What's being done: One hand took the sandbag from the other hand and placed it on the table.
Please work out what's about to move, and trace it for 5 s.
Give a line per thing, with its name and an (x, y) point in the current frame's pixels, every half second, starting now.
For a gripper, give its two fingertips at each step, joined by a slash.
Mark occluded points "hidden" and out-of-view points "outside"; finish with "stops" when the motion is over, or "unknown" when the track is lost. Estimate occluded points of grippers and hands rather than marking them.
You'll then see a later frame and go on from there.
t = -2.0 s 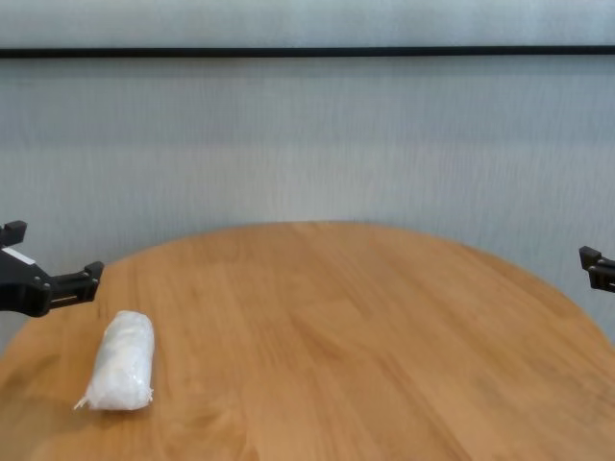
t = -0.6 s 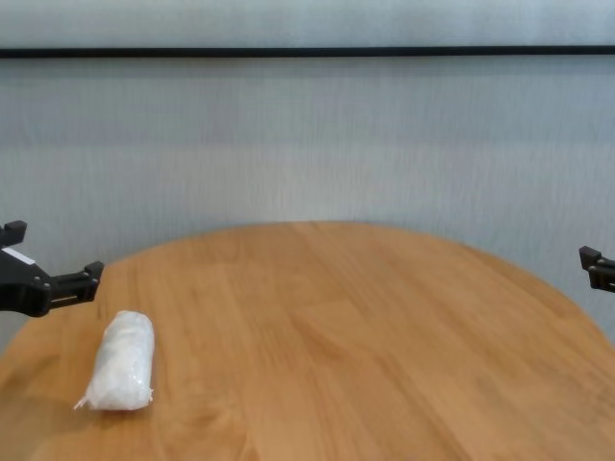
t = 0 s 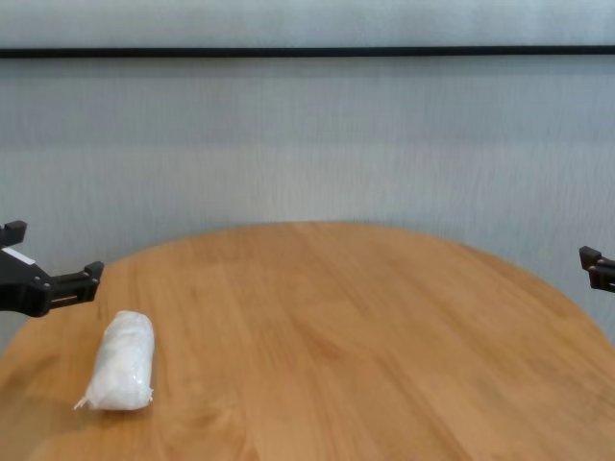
robot's left gripper: (21, 211)/(93, 249) (36, 212)/(105, 251) (40, 221)/(111, 259) (37, 251)/(115, 283) (54, 293)/(135, 322) (64, 312)/(144, 341) (69, 314)/(147, 343) (75, 312)/(151, 340) (83, 311)/(158, 338) (83, 318)/(157, 346) (81, 328)/(155, 356)

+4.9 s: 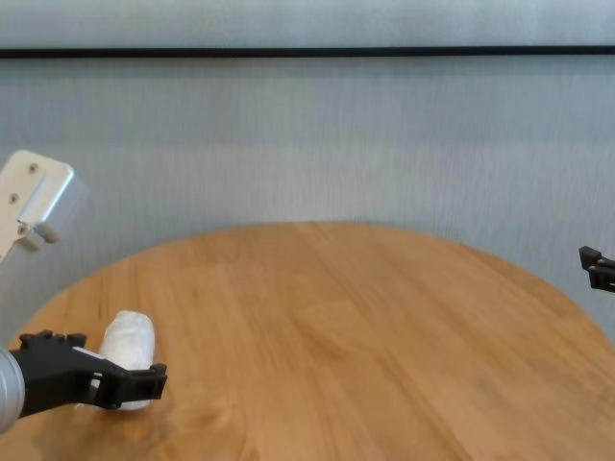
robot's left gripper: (81, 326)/(155, 354) (80, 335)/(153, 362) (75, 341)/(148, 367) (73, 344)/(146, 370) (70, 345)/(143, 370) (68, 344)/(141, 369) (68, 345)/(141, 370) (68, 345)/(140, 370) (72, 346)/(137, 368) (80, 349)/(129, 365) (84, 350)/(125, 364)

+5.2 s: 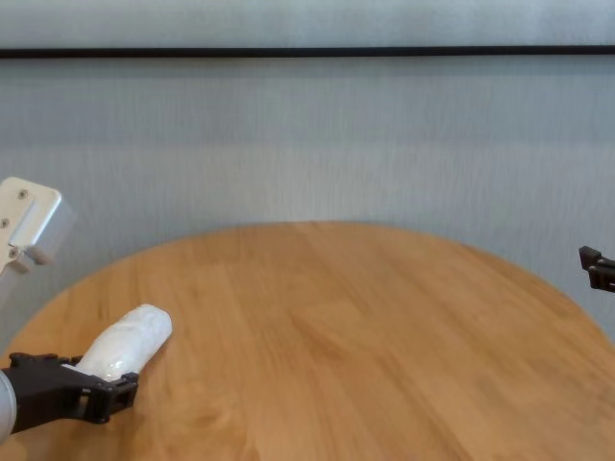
white plastic-wrapped sandbag: (123, 352) (123, 352) (143, 332) (174, 295) (244, 236) (270, 226) (283, 230) (293, 236) (293, 247) stops
robot's left gripper: (84, 350)/(125, 364) (85, 349)/(126, 363) (101, 331)/(140, 348) (134, 287)/(170, 311) (194, 228)/(228, 261) (237, 215)/(269, 255) (238, 221)/(268, 263) (242, 223)/(272, 265) (243, 232)/(271, 273) stops
robot's right gripper: (578, 252)/outside (578, 252)/outside (578, 252)/outside (578, 252)/outside (578, 252)/outside (578, 252)/outside (578, 252)/outside (578, 252)/outside (578, 250)/outside (574, 232)/outside (563, 199)/outside

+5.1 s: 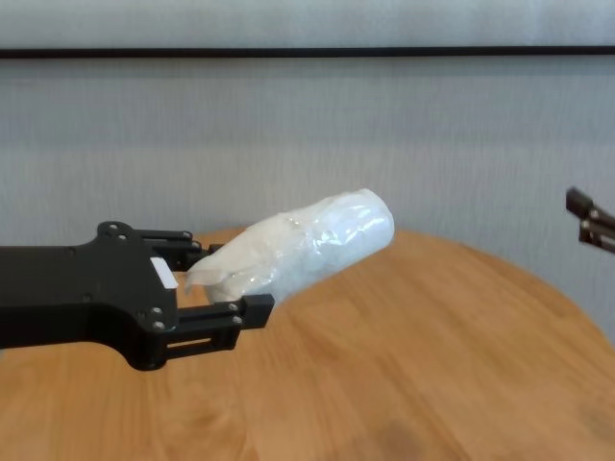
robot's right gripper: (559, 193)/outside (526, 180)/(606, 106) (478, 205)/(549, 116) (460, 222)/(519, 121) (440, 244)/(487, 135) (423, 253)/(459, 144) (409, 274)/(435, 164) (374, 286)/(393, 177) (346, 291)/(361, 183) (340, 302)/(352, 195) (331, 298)/(343, 191)

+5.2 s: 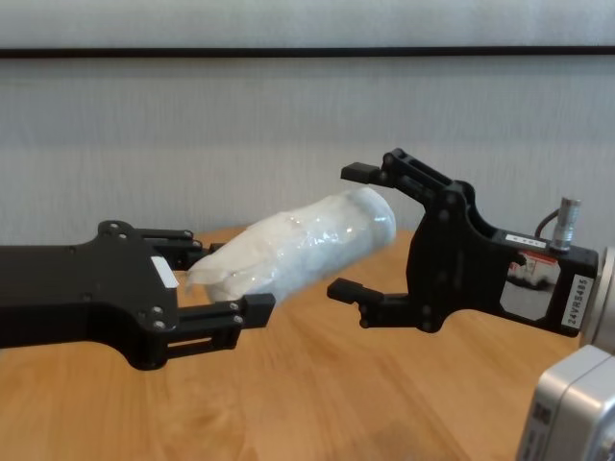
robot's right gripper: (326, 294)/(338, 187) (319, 292)/(332, 184) (318, 293)/(331, 187) (316, 291)/(330, 185) (315, 289)/(331, 183) (315, 289)/(330, 184) (315, 281)/(327, 194) (317, 266)/(325, 210) (320, 258)/(325, 221) stops

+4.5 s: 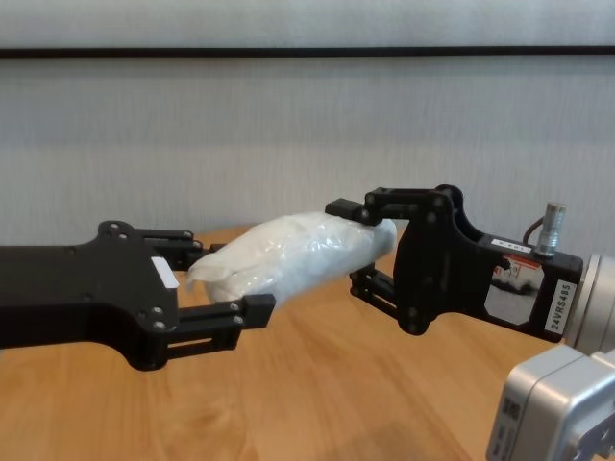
robot's left gripper: (243, 234)/(272, 274) (243, 234)/(272, 274) (243, 234)/(272, 274) (240, 229)/(276, 280) (233, 221)/(282, 290) (230, 204)/(282, 280) (173, 165)/(233, 239) (32, 204)/(108, 266) (35, 235)/(109, 300) (99, 244)/(164, 314) (85, 256)/(151, 324)

